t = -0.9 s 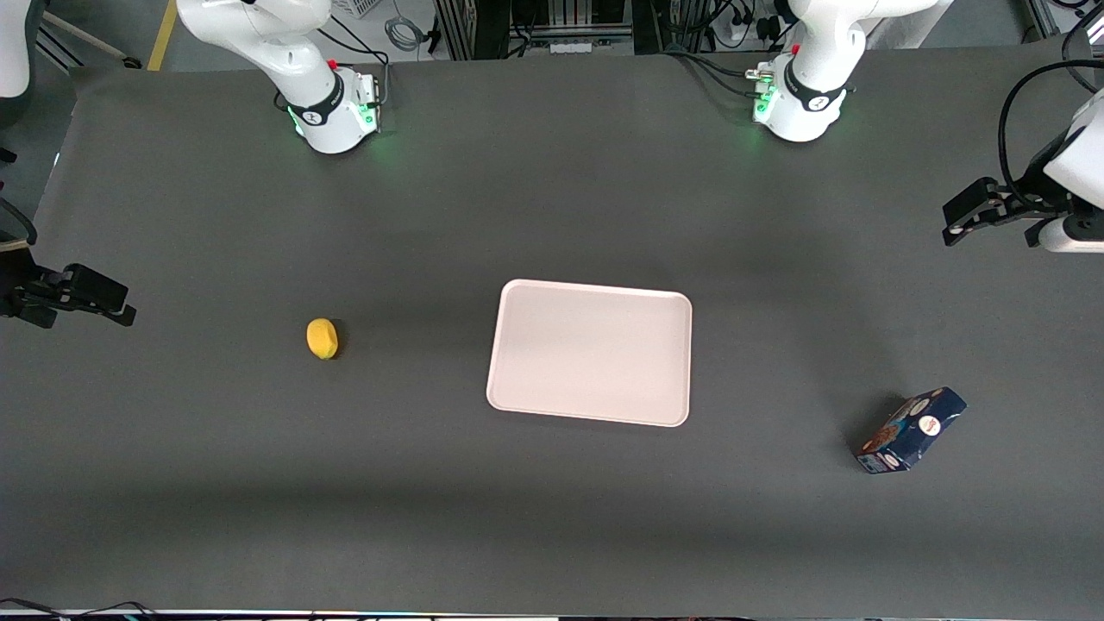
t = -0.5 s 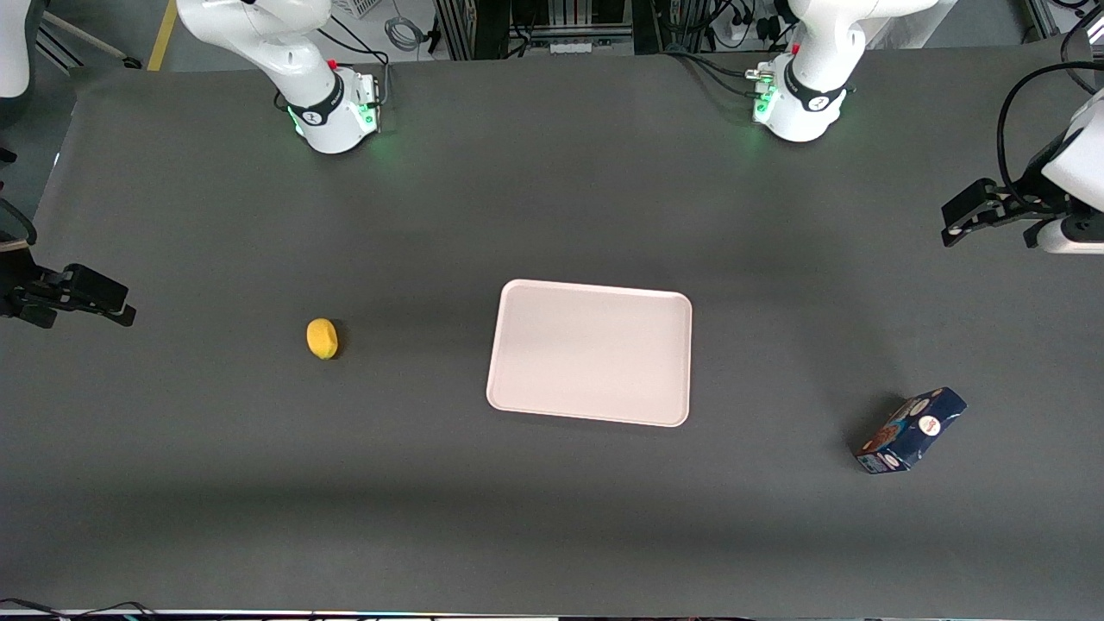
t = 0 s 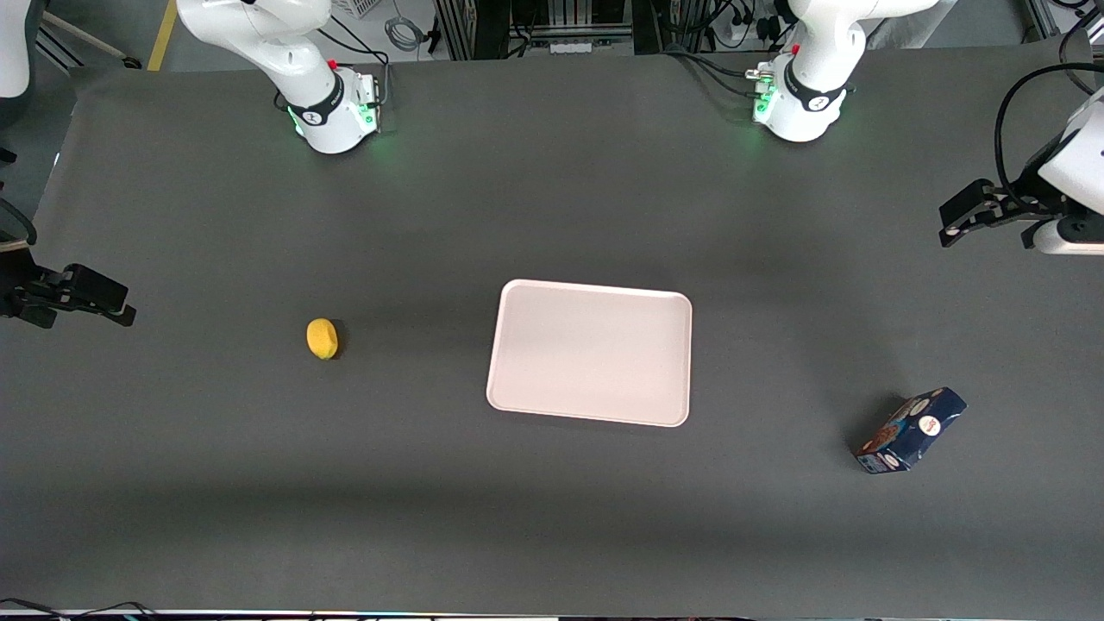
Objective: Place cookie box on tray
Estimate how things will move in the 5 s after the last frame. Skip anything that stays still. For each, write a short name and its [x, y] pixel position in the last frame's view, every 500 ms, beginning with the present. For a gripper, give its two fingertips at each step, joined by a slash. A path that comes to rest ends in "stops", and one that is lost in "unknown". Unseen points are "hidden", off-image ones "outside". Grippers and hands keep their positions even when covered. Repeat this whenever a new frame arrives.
dark blue cookie box: [911, 430] [911, 430] [911, 430] [911, 430] [911, 430] [911, 430] [911, 430] [911, 430] [909, 431] [908, 431] [892, 400]
right gripper: [940, 212]/[944, 243] [945, 226]/[945, 259] [949, 276]/[949, 300] [934, 330]/[938, 351] [912, 359]/[921, 379] [896, 378]/[910, 401] [897, 390]/[914, 412] [888, 397]/[913, 422] [895, 401]/[917, 423] [900, 402]/[923, 418] [881, 377]/[907, 387]

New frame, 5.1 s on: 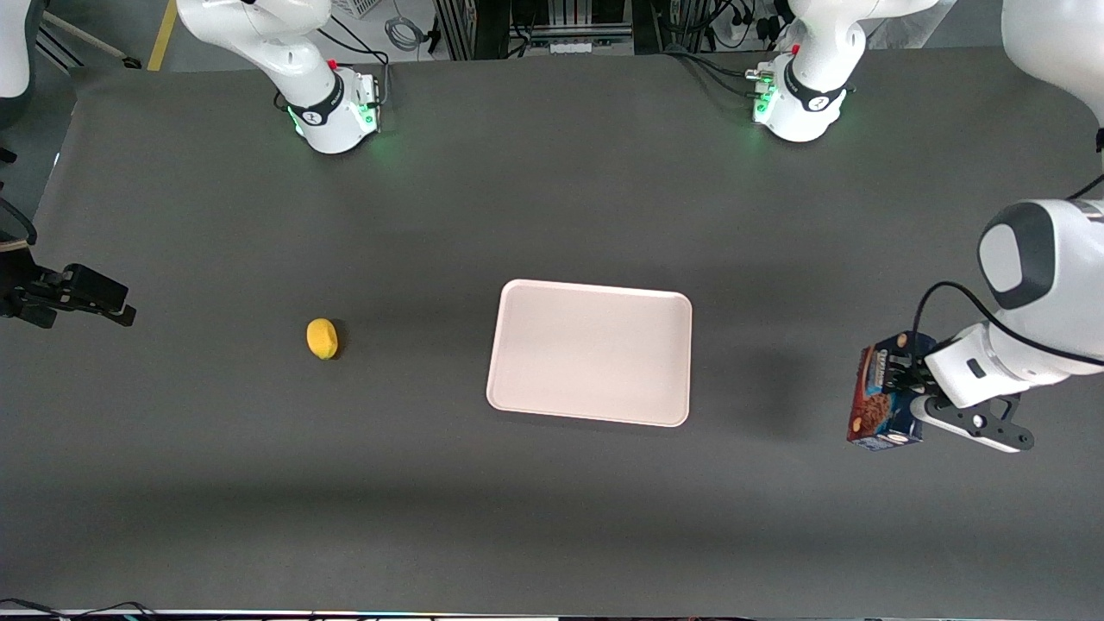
dark blue cookie box: [888, 392] [809, 350] [738, 330] [694, 342] [674, 348] stops
right gripper: [876, 371]/[902, 379] [799, 330]/[825, 335] [721, 310]/[750, 314] [677, 328]/[705, 331] [657, 335]/[687, 338] [652, 336]/[681, 340] [652, 336]/[685, 340] [639, 339]/[694, 346] [658, 342]/[709, 348] [751, 332]/[788, 340] [871, 278]/[886, 295]

